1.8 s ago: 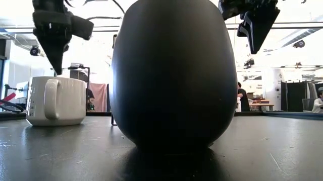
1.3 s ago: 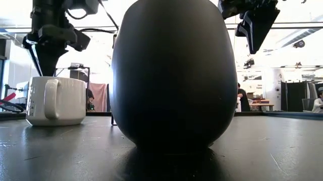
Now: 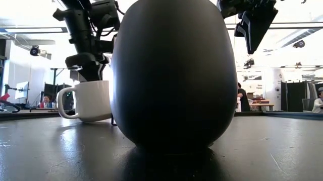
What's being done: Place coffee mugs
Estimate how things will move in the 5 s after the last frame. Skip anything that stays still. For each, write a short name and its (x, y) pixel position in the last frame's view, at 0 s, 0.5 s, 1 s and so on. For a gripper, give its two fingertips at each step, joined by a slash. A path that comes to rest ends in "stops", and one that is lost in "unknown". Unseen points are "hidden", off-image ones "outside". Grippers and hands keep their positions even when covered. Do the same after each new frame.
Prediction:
white mug: (90, 101) (93, 102) (96, 103) (97, 103) (96, 102) (95, 100) (98, 95) (114, 82) (128, 84) (134, 84) hidden
left gripper: (101, 95)/(102, 94) (104, 92)/(105, 91) (107, 87)/(106, 86) (95, 89)/(93, 88) (94, 93)/(92, 91) (97, 96)/(95, 94) (102, 96)/(101, 95) (120, 83)/(119, 82) (133, 84)/(132, 83) (139, 84)/(137, 83) (142, 80)/(140, 79)

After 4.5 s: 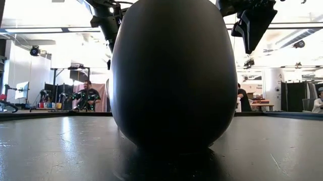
left gripper: (139, 84)/(137, 83) (142, 80)/(140, 79) (144, 76)/(142, 75) (128, 64)/(125, 64) (117, 70)/(114, 70) (128, 74)/(125, 74) (132, 78)/(129, 78) (128, 76)/(125, 76) (109, 67)/(106, 68) (94, 61)/(91, 62) (94, 64)/(91, 65)
right gripper: (250, 54)/(246, 54) (250, 54)/(246, 54) (250, 54)/(246, 54) (251, 55)/(248, 55) (251, 55)/(248, 55) (251, 55)/(248, 55) (251, 55)/(248, 55) (252, 55)/(249, 55) (289, 55)/(286, 54) (319, 54)/(315, 54) outside

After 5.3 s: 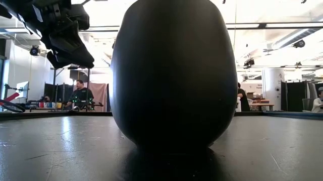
blue floral mug: hidden hidden hidden (319, 70) (289, 88) (292, 95) (292, 95) (292, 95) (292, 92) (291, 86) (284, 89)
left gripper: (93, 66)/(90, 67) (93, 67)/(90, 68) (93, 67)/(90, 68) (92, 69)/(89, 70) (87, 74)/(84, 76) stops
right gripper: outside outside outside (322, 58)/(322, 58) (306, 82)/(303, 81) (303, 87)/(300, 86) (295, 86)/(288, 85) (287, 84)/(276, 83) (281, 84)/(271, 83) (281, 84)/(277, 84) (280, 87)/(278, 86)

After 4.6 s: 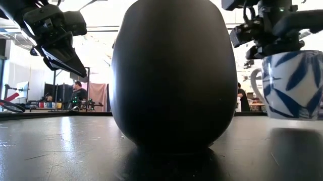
blue floral mug: (291, 85) (282, 90) (273, 96) (276, 96) (280, 97) (280, 97) (279, 96) (273, 84) (257, 77) (235, 63) (221, 69)
left gripper: (87, 75)/(84, 77) (85, 76)/(83, 78) (84, 78)/(81, 80) (84, 78)/(81, 80) (84, 78)/(81, 80) (83, 79)/(81, 81) (82, 79)/(79, 81) stops
right gripper: (281, 84)/(278, 84) (280, 87)/(278, 87) (280, 90)/(277, 89) (281, 84)/(278, 83) (273, 76)/(266, 76) (264, 79)/(253, 79) (261, 87)/(255, 87) (257, 76)/(254, 75) (250, 70)/(247, 69) (232, 55)/(229, 55) (217, 62)/(215, 62)

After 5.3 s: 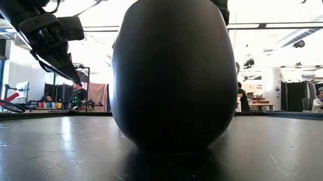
left gripper: (80, 82)/(78, 84) (78, 84)/(75, 85) (77, 84)/(75, 85) (77, 84)/(75, 85) (77, 84)/(75, 85) (79, 81)/(76, 83) (92, 60)/(87, 64) (117, 40)/(112, 52) (131, 35)/(122, 47) (138, 28)/(128, 44) (147, 21)/(136, 39)
right gripper: (208, 66)/(205, 66) (203, 66)/(200, 66) (202, 66)/(199, 66) (203, 62)/(199, 62) (205, 51)/(201, 51) (208, 44)/(205, 44) (227, 45)/(223, 45) (260, 45)/(257, 45) (285, 55)/(281, 55) (308, 59)/(305, 57) (322, 61)/(322, 60)

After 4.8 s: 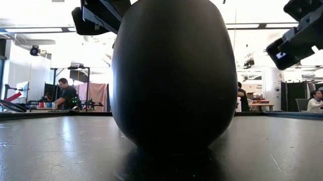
round black mug: (174, 74) (174, 74) (174, 74) (174, 74) (174, 74) (169, 74) (140, 70) (87, 66) (53, 75) (60, 92) (83, 94)
left gripper: (144, 24)/(134, 42) (151, 17)/(140, 36) (153, 12)/(143, 30) (149, 13)/(140, 30) (147, 26)/(137, 43) (145, 34)/(139, 42) (120, 39)/(119, 41) (73, 45)/(74, 46) (40, 62)/(43, 62) (42, 82)/(46, 82) (63, 80)/(70, 80)
right gripper: (322, 58)/(322, 54) (322, 65)/(322, 67) (322, 69)/(322, 73) stops

